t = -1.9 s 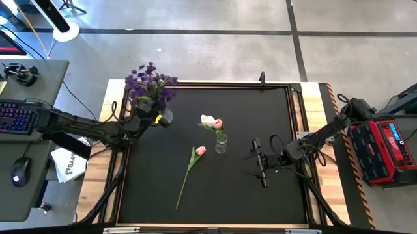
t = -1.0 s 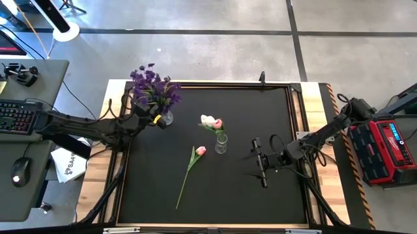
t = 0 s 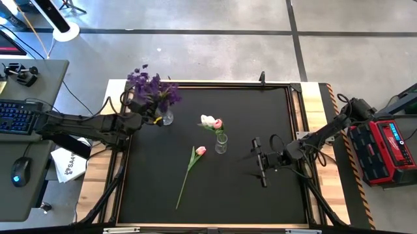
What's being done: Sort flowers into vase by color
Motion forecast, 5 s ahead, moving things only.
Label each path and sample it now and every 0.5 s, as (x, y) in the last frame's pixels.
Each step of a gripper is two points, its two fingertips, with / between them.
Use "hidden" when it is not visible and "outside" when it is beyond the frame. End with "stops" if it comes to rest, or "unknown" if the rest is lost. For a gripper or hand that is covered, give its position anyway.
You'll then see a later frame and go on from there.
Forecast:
pink tulip with green stem: (191, 168) (191, 168) (191, 168) (191, 168) (191, 168) (191, 168) (191, 168) (191, 168) (191, 169) (191, 167) (196, 160)
left gripper: (156, 101)/(165, 109) (153, 100)/(168, 112) (149, 100)/(164, 112) (144, 103)/(157, 115) (142, 112)/(155, 128) (150, 131)/(159, 150) (172, 160)/(172, 177) (189, 169)/(182, 184) (189, 170)/(185, 179) (189, 168)/(187, 172) (193, 160)/(193, 163)
right gripper: (240, 159)/(244, 174) (238, 159)/(242, 172) (237, 159)/(241, 172) (237, 159)/(240, 172) (237, 159)/(240, 172) (237, 159)/(240, 172) (237, 159)/(240, 172) (238, 159)/(240, 172) (242, 162)/(247, 178) (245, 167)/(252, 183) (242, 169)/(249, 184)

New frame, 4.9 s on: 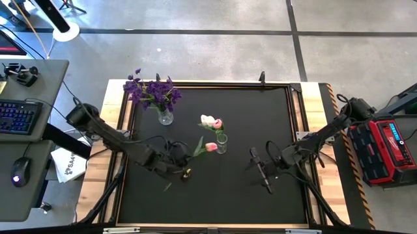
pink tulip with green stem: (193, 158) (210, 168) (226, 173) (229, 175) (235, 170) (242, 163) (245, 152) (245, 141) (238, 140) (231, 139) (226, 138)
left gripper: (188, 158)/(188, 161) (210, 167)/(210, 169) (225, 169)/(225, 172) (226, 171)/(226, 173) (221, 167)/(219, 175) (214, 163)/(210, 176) (212, 162)/(207, 176) stops
right gripper: (244, 170)/(251, 185) (237, 164)/(242, 180) (237, 163)/(242, 180) (231, 168)/(233, 178) (235, 165)/(236, 171) (242, 159)/(242, 162) (244, 147)/(244, 150) (244, 136)/(244, 139) (236, 136)/(237, 139) (229, 135)/(230, 138) (225, 134)/(225, 138)

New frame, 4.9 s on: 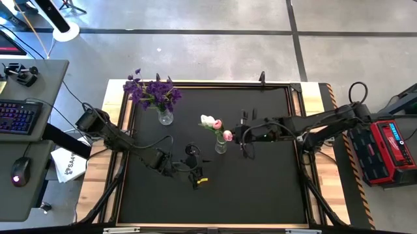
pink tulip with green stem: (225, 138) (229, 137) (234, 135) (236, 133) (234, 129) stops
left gripper: (212, 161)/(207, 177) (212, 161)/(207, 177) (212, 161)/(207, 177) (212, 161)/(207, 177) (211, 161)/(207, 177) (211, 161)/(207, 177) (211, 160)/(207, 176) (211, 159)/(207, 175) (210, 156)/(207, 173) (206, 152)/(205, 170) (202, 153)/(201, 169)
right gripper: (223, 135)/(224, 138) (231, 130)/(230, 137) (238, 125)/(236, 137) (250, 122)/(248, 135) (257, 131)/(253, 144) (252, 145)/(250, 157) (248, 145)/(247, 158) (245, 144)/(245, 157) (243, 142)/(243, 156) (242, 142)/(243, 156) (241, 144)/(242, 159)

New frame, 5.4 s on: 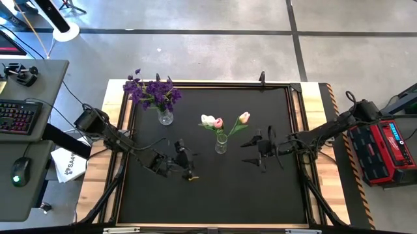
pink tulip with green stem: (235, 129) (235, 129) (234, 130) (233, 127) (264, 114) (280, 104) (283, 102) (284, 102) (285, 97) stops
glass vase with white and pink tulips: (217, 135) (217, 135) (217, 135) (218, 135) (246, 114) (264, 99) (268, 98) stops
left gripper: (199, 154)/(197, 170) (200, 153)/(198, 168) (201, 152)/(199, 168) (201, 152)/(199, 168) (201, 152)/(199, 168) (202, 151)/(200, 166) (193, 152)/(192, 165) (181, 154)/(182, 163) (173, 156)/(175, 163) (169, 155)/(171, 162) (167, 150)/(171, 157)
right gripper: (240, 146)/(241, 161) (231, 141)/(231, 156) (222, 137)/(220, 151) (220, 140)/(218, 147) (246, 119)/(244, 124) (263, 107)/(259, 111) (267, 106)/(263, 110) (269, 106)/(264, 111) (271, 106)/(265, 111) (274, 107)/(264, 114) (270, 116)/(259, 127)

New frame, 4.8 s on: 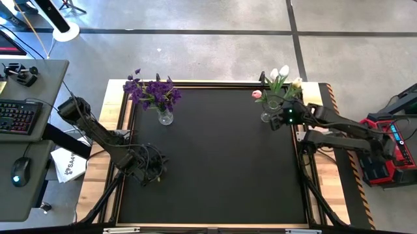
left gripper: (167, 155)/(169, 161) (167, 143)/(173, 150) (164, 136)/(171, 143) (160, 129)/(169, 135) (159, 126)/(169, 133) (158, 123)/(169, 131) (155, 119)/(165, 127) (154, 116)/(165, 122) (156, 111)/(168, 119) (158, 108)/(169, 114) (159, 105)/(167, 110)
right gripper: (275, 109)/(264, 116) (262, 127)/(253, 144) (253, 135)/(247, 150) (245, 144)/(242, 157) (244, 144)/(241, 157) (244, 144)/(240, 157) stops

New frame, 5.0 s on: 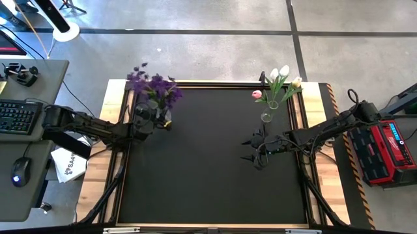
glass vase with purple flowers: (157, 95) (145, 83) (144, 83) (144, 83) (141, 84) (139, 86) (143, 84) (144, 85) stops
left gripper: (159, 105)/(167, 110) (147, 93)/(154, 97) (146, 92)/(153, 96) (144, 91)/(152, 95) (142, 92)/(150, 96) (140, 93)/(148, 96) (143, 91)/(151, 95) (143, 92)/(151, 96) (144, 93)/(152, 98) (146, 95)/(154, 99) (147, 96)/(155, 100)

